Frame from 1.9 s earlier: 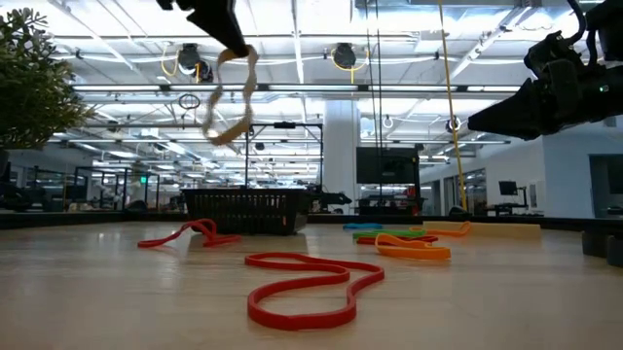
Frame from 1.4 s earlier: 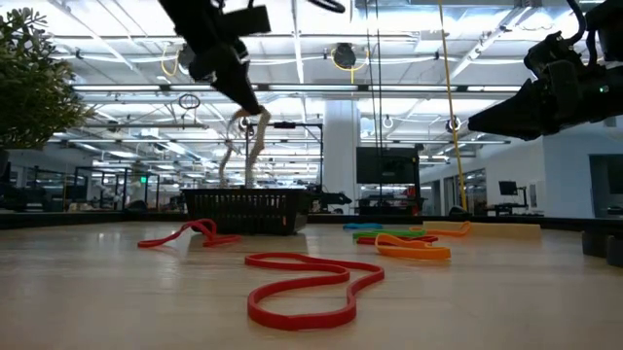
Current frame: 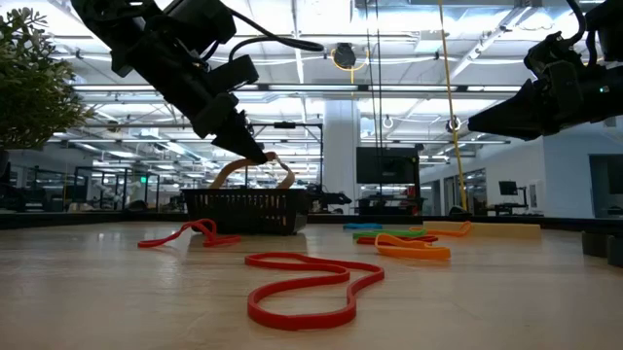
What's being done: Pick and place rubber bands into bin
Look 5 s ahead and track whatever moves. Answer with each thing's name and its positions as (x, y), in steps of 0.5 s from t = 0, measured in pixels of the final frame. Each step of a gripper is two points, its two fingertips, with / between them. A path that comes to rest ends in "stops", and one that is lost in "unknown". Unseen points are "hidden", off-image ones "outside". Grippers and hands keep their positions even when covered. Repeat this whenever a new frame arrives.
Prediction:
robot's left gripper: (266, 159)/(267, 160) (266, 159)/(266, 160) (266, 159)/(267, 159) (265, 158)/(267, 160) (265, 158)/(268, 161) (265, 159)/(268, 160) (269, 140)/(255, 142) (220, 156)/(196, 149) (209, 217)/(191, 217) (205, 242)/(188, 245) (200, 242)/(193, 244)

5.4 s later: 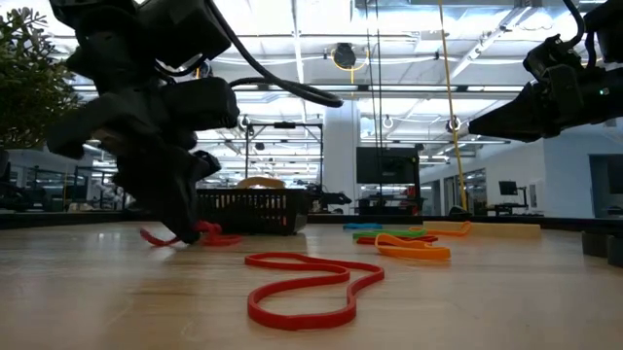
twisted red rubber band: (193, 234) (213, 154) (247, 66) (268, 115) (266, 193) (259, 213) stops
robot's left gripper: (191, 241)/(190, 241) (206, 120)/(205, 120) (257, 43)/(257, 43) (274, 101)/(274, 101) (271, 185)/(271, 185) (266, 204)/(267, 206) (266, 204)/(267, 205) (272, 198)/(274, 203) (267, 173)/(271, 178) (264, 158)/(267, 159) (251, 114)/(252, 108)
robot's right gripper: (472, 130)/(472, 133) (472, 130)/(472, 133) (472, 132)/(472, 135) (472, 132)/(472, 135) (472, 132)/(472, 135) (472, 132)/(472, 135) (472, 132)/(472, 135) (472, 132)/(472, 135) (472, 133)/(472, 135) (469, 121)/(469, 125) (464, 91)/(464, 96)

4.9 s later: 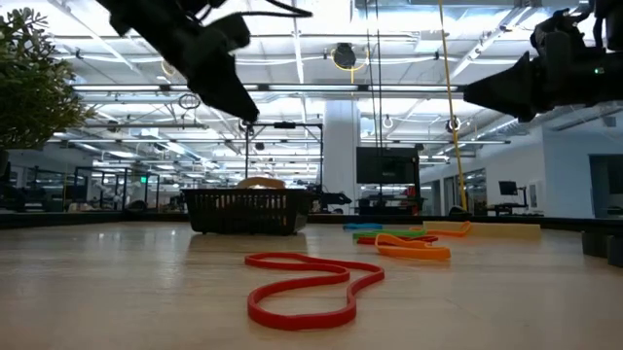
blue rubber band: (363, 227) (363, 227) (363, 227) (363, 227) (363, 227) (363, 227) (363, 227) (364, 226) (367, 226) (347, 191) (326, 80)
robot's left gripper: (257, 121)/(258, 115) (210, 88)/(208, 77) (180, 99)/(182, 87) stops
robot's right gripper: (464, 94)/(465, 99) (450, 79)/(451, 83) (394, 99)/(400, 102) (376, 166)/(384, 169) (370, 198)/(380, 200) (369, 216)/(379, 216) (371, 224)/(380, 224) (380, 229)/(385, 229) (380, 227)/(380, 227) (348, 178)/(348, 178) (323, 62)/(323, 62)

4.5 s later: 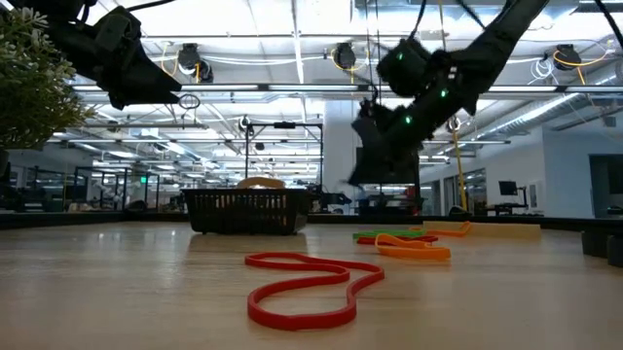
blue rubber band: (347, 191) (326, 80) (304, 85) (281, 119) (263, 165) (257, 195) (255, 195) hidden hidden hidden hidden
robot's right gripper: (348, 178)/(348, 178) (323, 62)/(323, 62) (291, 21)/(291, 21) (276, 87)/(276, 87) (266, 149)/(266, 149) (269, 181)/(269, 181) (265, 177)/(267, 176) (265, 177)/(273, 171) (332, 149)/(335, 147) (434, 176)/(426, 171) (476, 208)/(457, 198)

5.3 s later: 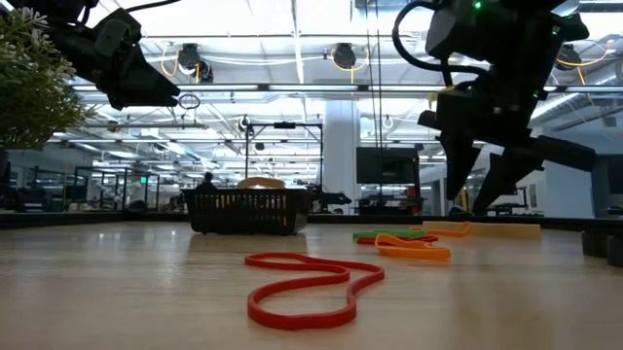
orange rubber band: (443, 230) (443, 230) (443, 230) (443, 230) (445, 230) (437, 219) (387, 163) (337, 106) (294, 77) (282, 154) (278, 184)
robot's right gripper: (476, 207)/(452, 195) (474, 230)/(452, 216) (477, 228)/(455, 214) (476, 230)/(456, 216) (467, 234)/(461, 229) (449, 223)/(449, 223) (373, 111)/(373, 111) (333, 55)/(333, 55) (298, 64)/(298, 64) (278, 147)/(278, 147) (276, 189)/(276, 189)

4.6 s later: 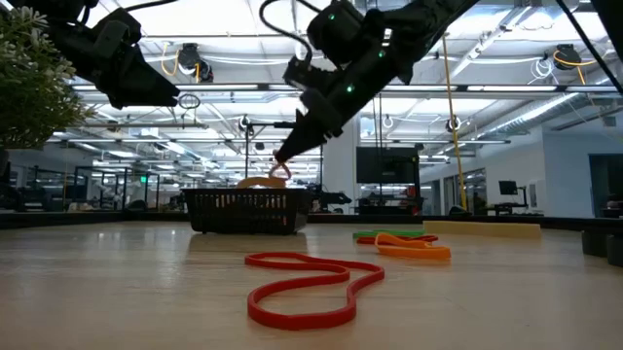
orange rubber band: (279, 169) (277, 188) (275, 202) stops
wide tan rubber band: (482, 229) (482, 229) (482, 229) (482, 229) (482, 229) (482, 229) (482, 229) (482, 229) (481, 229) (477, 229) (449, 217)
robot's right gripper: (278, 160)/(278, 160) (277, 197)/(277, 197) (277, 195)/(277, 194) (276, 194)/(278, 192) (312, 143)/(314, 141) (411, 140)/(417, 140) (429, 196)/(437, 193) (438, 211)/(447, 207) (447, 225)/(454, 222) (444, 225)/(444, 225) (414, 209)/(415, 209)

